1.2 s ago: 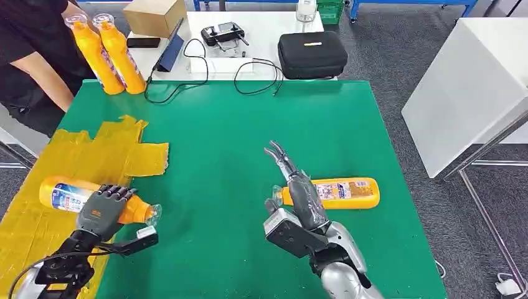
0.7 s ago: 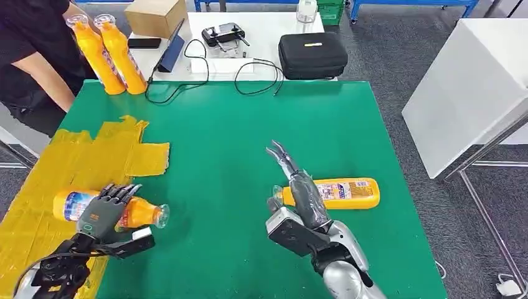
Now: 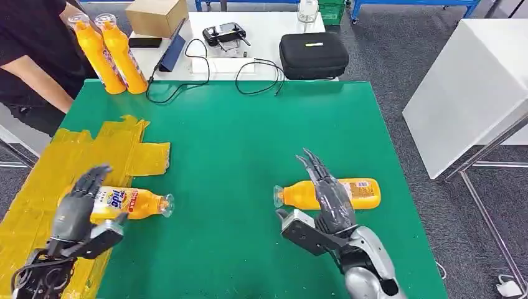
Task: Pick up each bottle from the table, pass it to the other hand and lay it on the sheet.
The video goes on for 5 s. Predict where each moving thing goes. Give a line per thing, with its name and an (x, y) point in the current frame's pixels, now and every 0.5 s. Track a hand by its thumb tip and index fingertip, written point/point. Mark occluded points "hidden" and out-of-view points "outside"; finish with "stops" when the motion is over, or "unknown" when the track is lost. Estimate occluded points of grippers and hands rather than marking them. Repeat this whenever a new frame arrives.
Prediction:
orange juice bottle: (115, 203) (115, 203) (115, 203) (82, 141) (50, 78) (76, 62) stops
orange juice bottle: (328, 194) (328, 194) (328, 194) (328, 193) (327, 192) (320, 181) (299, 179) (266, 156) (225, 141) (187, 149) (149, 173)
left robot hand: (125, 216)/(110, 168) (78, 201)/(63, 151) (64, 201)/(48, 149) (44, 199)/(48, 143) (24, 197)/(49, 136) (26, 189)/(53, 132) (56, 183)/(74, 140) (139, 210)/(138, 160) (167, 206)/(156, 150) (172, 198)/(157, 141) (165, 194)/(150, 138)
right robot hand: (279, 211)/(297, 156) (317, 216)/(333, 167) (348, 215)/(361, 173) (342, 209)/(351, 171) (337, 203)/(342, 169) (328, 193)/(332, 169) (312, 201)/(314, 169) (274, 188)/(285, 144) (239, 180)/(250, 134) (210, 182)/(218, 141) (179, 195)/(183, 160)
person's right hand: outside outside (95, 173)/(80, 197) (82, 137)/(79, 156) (69, 101)/(78, 115) (81, 84)/(91, 100) outside outside outside outside outside

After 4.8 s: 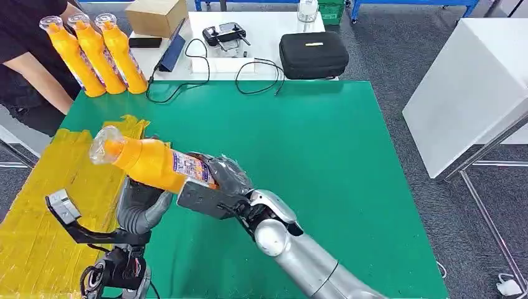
orange juice bottle: (157, 165) (139, 186) (138, 186) (138, 186) (116, 173) (73, 183) (84, 207) (87, 210) (94, 214) stops
left robot hand: (169, 192)/(153, 138) (158, 196)/(144, 138) (158, 194)/(143, 146) (158, 193)/(141, 153) (142, 177)/(118, 146) (106, 195)/(110, 159) (114, 220)/(120, 193) (111, 220)/(120, 182) (112, 221)/(122, 186) (119, 209)/(105, 167) (101, 183)/(97, 140)
right robot hand: (186, 188)/(191, 154) (167, 205)/(170, 168) (167, 208)/(169, 169) (167, 210)/(168, 169) (185, 213)/(186, 169) (211, 202)/(210, 154) (225, 200)/(220, 151) (226, 202)/(221, 154) (228, 204)/(223, 156) (229, 205)/(223, 158) (256, 209)/(252, 151)
person's right hand: outside outside outside outside outside outside outside outside outside (50, 120)/(54, 127) (65, 180)/(47, 212)

